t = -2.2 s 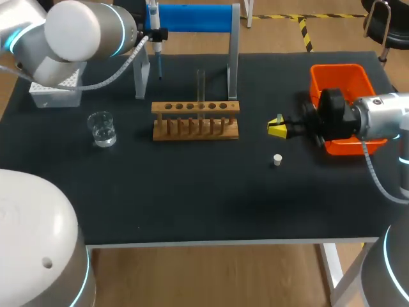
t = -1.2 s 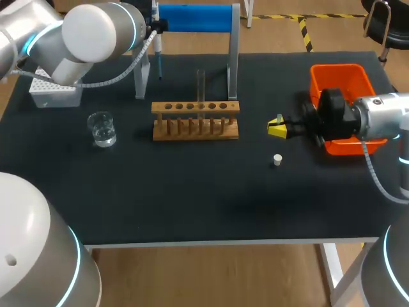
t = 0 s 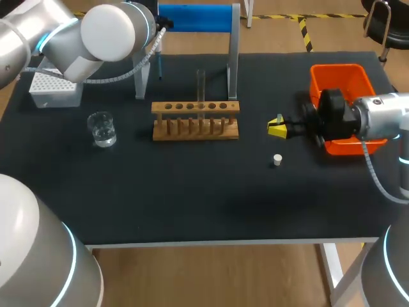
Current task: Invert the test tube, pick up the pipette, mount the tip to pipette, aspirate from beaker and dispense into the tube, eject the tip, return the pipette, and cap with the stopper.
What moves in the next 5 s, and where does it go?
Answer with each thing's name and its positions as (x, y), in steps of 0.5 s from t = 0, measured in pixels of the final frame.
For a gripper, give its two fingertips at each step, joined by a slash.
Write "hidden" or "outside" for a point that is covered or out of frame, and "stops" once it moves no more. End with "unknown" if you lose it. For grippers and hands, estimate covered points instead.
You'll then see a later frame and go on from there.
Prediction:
white and blue pipette: (156, 32) (156, 32) (156, 32) (156, 32) (156, 32) (156, 31) (156, 28) (156, 22) (146, 17) (138, 15) (135, 15)
robot's left gripper: (148, 18)/(162, 19) (147, 18)/(161, 18) (148, 18)/(161, 18) (148, 18)/(162, 18) (151, 19)/(159, 19) (151, 19)/(159, 19) (149, 12)/(157, 12) (153, 7)/(162, 8) outside outside outside

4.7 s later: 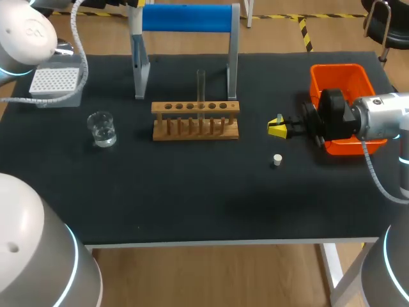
white and blue pipette: (135, 15) (135, 15) (134, 15) (158, 22) (183, 28) (195, 32) stops
translucent blue pipette tip: (277, 127) (277, 127) (277, 127) (277, 127) (277, 127) (277, 127) (277, 127) (276, 126) (274, 125) (272, 123) (247, 111)
robot's left gripper: outside outside outside (173, 4)/(175, 9) (194, 10)/(197, 16) (202, 13)/(205, 19) stops
robot's right gripper: (266, 129)/(266, 128) (266, 129)/(266, 128) (266, 129)/(266, 128) (266, 129)/(266, 128) (266, 129)/(266, 128) (266, 129)/(266, 128) (266, 129)/(266, 128) (266, 129)/(266, 128) (266, 129)/(266, 128) (260, 126)/(260, 125) (237, 114)/(236, 112)

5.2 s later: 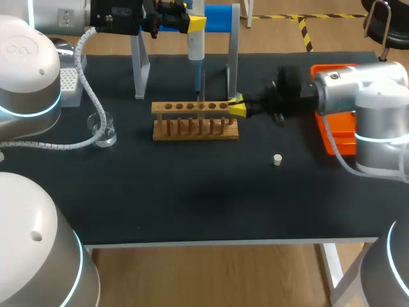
translucent blue pipette tip: (238, 106) (217, 102) (205, 104) (203, 105) (200, 105) stops
robot's right gripper: (226, 109)/(226, 107) (205, 105)/(205, 103) (194, 107)/(194, 105) (189, 106)/(189, 105) (187, 107)/(186, 106) (186, 108)/(185, 107) (186, 108)/(185, 106) stops

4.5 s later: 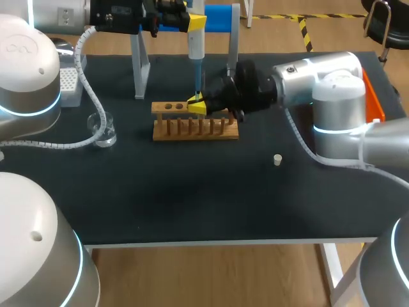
robot's right gripper: (186, 108)/(185, 106) (188, 106)/(187, 104) (188, 106)/(188, 105) (189, 107)/(188, 105) (191, 104)/(191, 102) (189, 106)/(189, 105) (187, 108)/(187, 106) (188, 109)/(187, 107) (188, 107)/(187, 105) (187, 104)/(187, 102) (188, 98)/(187, 97)

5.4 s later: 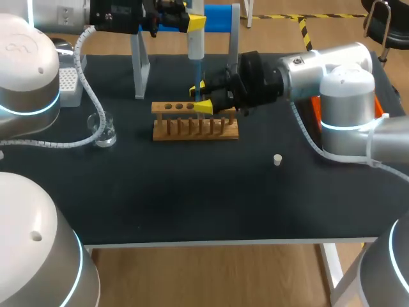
white and blue pipette: (196, 31) (196, 31) (196, 31) (196, 31) (184, 31) (139, 37) (101, 45) (92, 48) (83, 51) stops
translucent blue pipette tip: (197, 102) (198, 102) (198, 102) (198, 102) (188, 101) (148, 102) (114, 106) (107, 108) (100, 109) stops
robot's left gripper: (202, 12)/(205, 19) (202, 13)/(205, 19) (202, 13)/(205, 19) (202, 13)/(205, 19) (193, 11)/(197, 17) (142, 19)/(145, 25) (97, 25)/(101, 31) (83, 30)/(87, 36) stops
robot's right gripper: (191, 106)/(188, 95) (219, 134)/(211, 109) (239, 143)/(232, 117) (239, 143)/(232, 117) stops

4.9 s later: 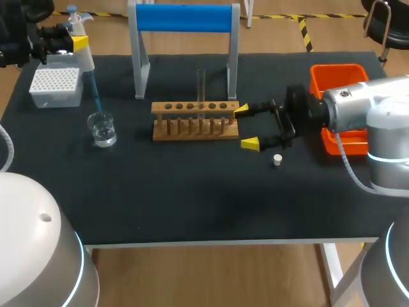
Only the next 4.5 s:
robot's right gripper: (238, 143)/(232, 117) (202, 145)/(198, 119) (169, 155)/(169, 129) (149, 162)/(151, 136) (138, 165)/(141, 140) (137, 166)/(141, 140) (137, 164)/(141, 138) (134, 162)/(140, 136) (130, 162)/(141, 136) (130, 163)/(142, 137)

